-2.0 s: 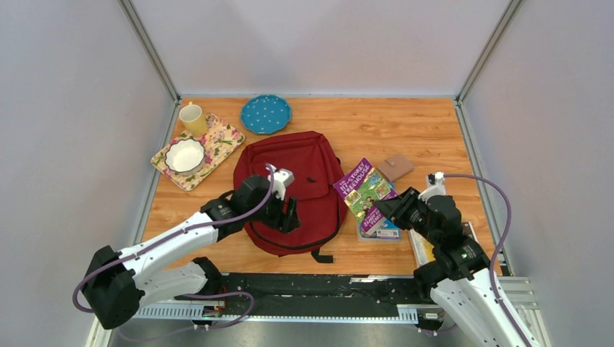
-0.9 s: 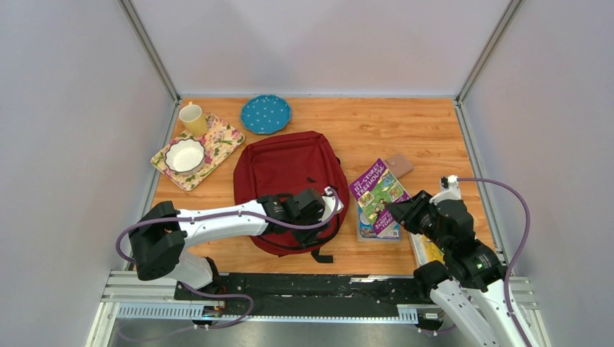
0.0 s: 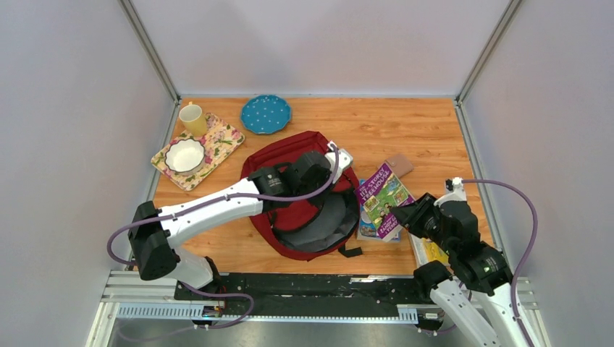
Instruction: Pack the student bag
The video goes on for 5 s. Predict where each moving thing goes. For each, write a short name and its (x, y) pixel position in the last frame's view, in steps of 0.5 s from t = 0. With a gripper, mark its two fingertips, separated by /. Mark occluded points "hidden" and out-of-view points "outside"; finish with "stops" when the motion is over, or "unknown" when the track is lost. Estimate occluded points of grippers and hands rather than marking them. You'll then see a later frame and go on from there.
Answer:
purple book: (385, 200) (371, 211) (344, 221) (328, 211) (324, 197) (326, 194) (314, 189) hidden hidden hidden hidden
robot's left gripper: (327, 194)/(327, 194) (313, 174)/(313, 174) (314, 169)/(314, 169) (316, 170)/(316, 170) (315, 169)/(315, 169) (311, 166)/(311, 166) (312, 169)/(312, 169) (311, 172)/(311, 172) (308, 177)/(308, 177) stops
robot's right gripper: (393, 210)/(397, 213) (382, 220)/(385, 223) (358, 224)/(360, 227) (336, 215)/(338, 219) (323, 198)/(324, 202) (333, 193)/(334, 197) (311, 196)/(313, 199) (301, 188)/(306, 197) (303, 200)/(313, 208) (308, 199)/(308, 199) (309, 199)/(318, 207)

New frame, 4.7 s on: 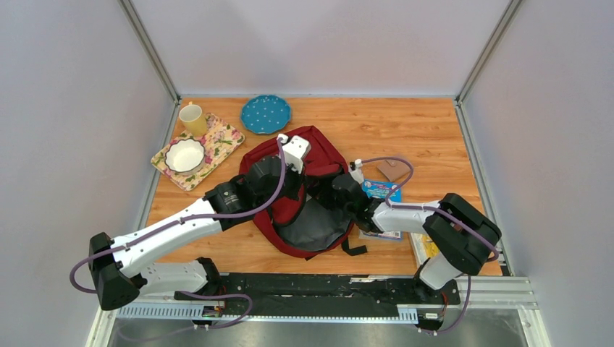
yellow book: (443, 245) (443, 245) (443, 245) (443, 245) (443, 245) (443, 245) (440, 231) (435, 215) (430, 192) (408, 174) (366, 172)
robot's left gripper: (306, 176)/(306, 176) (306, 178)/(306, 178) (307, 180)/(324, 191) (358, 188)/(373, 200) (374, 199)/(387, 211) (374, 200)/(387, 212) (372, 199)/(385, 212) (370, 197)/(382, 209) (357, 190)/(371, 202) (336, 166)/(353, 178) (327, 171)/(341, 173)
robot's right gripper: (308, 191)/(309, 191) (318, 194)/(329, 203) (371, 197)/(394, 209) (417, 194)/(436, 217) (447, 227)/(459, 255) (451, 242)/(458, 269) (439, 230)/(444, 258) (437, 223)/(437, 223) (442, 199)/(443, 201) (420, 171)/(421, 173) (378, 175)/(379, 176)

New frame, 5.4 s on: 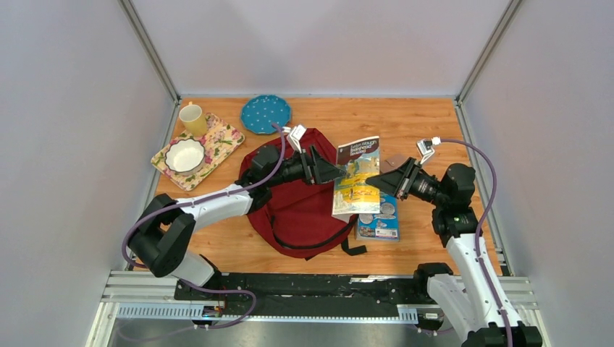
yellow book: (357, 177) (347, 204) (343, 213) (343, 218) (343, 217) (339, 187) (327, 169) (327, 167) (327, 167) (328, 169) (335, 177)
robot's left gripper: (337, 173)/(346, 173) (318, 203)/(329, 201) (321, 211)/(332, 207) (326, 221)/(339, 217) (339, 218)/(341, 217) (336, 190)/(338, 191) (323, 171)/(325, 171) (327, 166)/(329, 166) (327, 169)/(328, 169) (325, 170)/(326, 170) (314, 174)/(326, 176)
robot's right gripper: (367, 179)/(367, 180) (360, 204)/(360, 204) (354, 212)/(354, 213) (355, 219)/(356, 220) (355, 220)/(355, 221) (366, 192)/(380, 198) (345, 200)/(350, 210) (339, 184)/(339, 198) (339, 172)/(337, 179) (342, 179)/(340, 181) (345, 185)/(346, 187)

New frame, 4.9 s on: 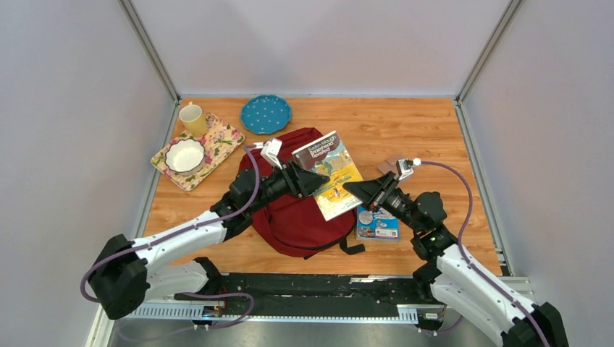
yellow book: (331, 175) (357, 187) (371, 179) (380, 188) (385, 194) (381, 195) (383, 194) (385, 195) (391, 203) (365, 218) (339, 218)
robot's left gripper: (317, 174)/(327, 176) (281, 204)/(300, 210) (269, 203)/(289, 209) (281, 205)/(299, 216) (311, 208)/(325, 227) (329, 223)/(339, 240) (329, 233)/(333, 239) (329, 231)/(329, 231) (322, 198)/(322, 198) (315, 169)/(315, 169) (315, 173)/(315, 173)
robot's right gripper: (344, 184)/(344, 186) (364, 194)/(367, 197) (377, 187)/(382, 189) (382, 196)/(387, 198) (388, 200)/(393, 203) (384, 199)/(389, 202) (386, 199)/(391, 202) (388, 201)/(393, 204) (395, 209)/(400, 212) (375, 220)/(379, 223) (347, 216)/(349, 220)

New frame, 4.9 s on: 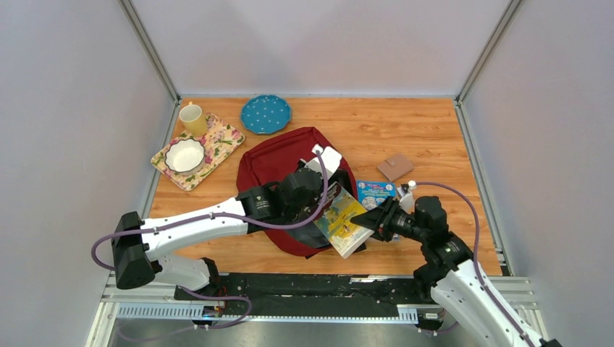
yellow book: (342, 220) (321, 206) (311, 199) (305, 204) hidden hidden hidden hidden hidden hidden hidden
robot's left gripper: (315, 172)/(315, 172) (313, 173)/(313, 173) (315, 177)/(315, 177) (313, 181)/(313, 181) (312, 184)/(312, 184) (312, 185)/(312, 185) (310, 184)/(310, 184) (309, 186)/(309, 186) (309, 188)/(316, 194) (341, 185)/(356, 202) (366, 217)/(380, 228)
robot's right gripper: (351, 220)/(353, 224) (332, 206)/(333, 210) (316, 195)/(317, 200) (306, 201)/(314, 212) (314, 211)/(317, 215) (314, 202)/(315, 204) (307, 183)/(308, 185) (311, 184)/(323, 193) (352, 187)/(367, 196) (398, 193)/(419, 211) (406, 201)/(422, 223)

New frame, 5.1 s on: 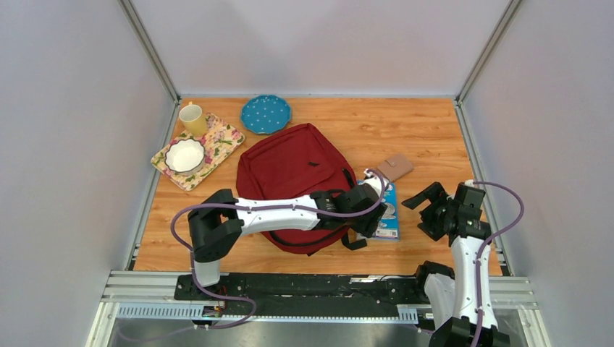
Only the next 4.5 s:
robot's left gripper: (362, 219)/(376, 228) (351, 218)/(367, 223) (362, 227)/(374, 231) (364, 228)/(375, 232) (365, 229)/(375, 233) (366, 228)/(377, 232) (371, 226)/(380, 228) (371, 226)/(377, 227) (368, 227)/(375, 228) (373, 225)/(373, 225)
robot's right gripper: (403, 202)/(418, 223) (398, 202)/(412, 221) (395, 207)/(407, 226) (391, 206)/(402, 224) (402, 195)/(416, 215) (394, 206)/(405, 224) (394, 207)/(405, 225) (393, 209)/(405, 226) (393, 212)/(404, 229) (393, 213)/(406, 232)

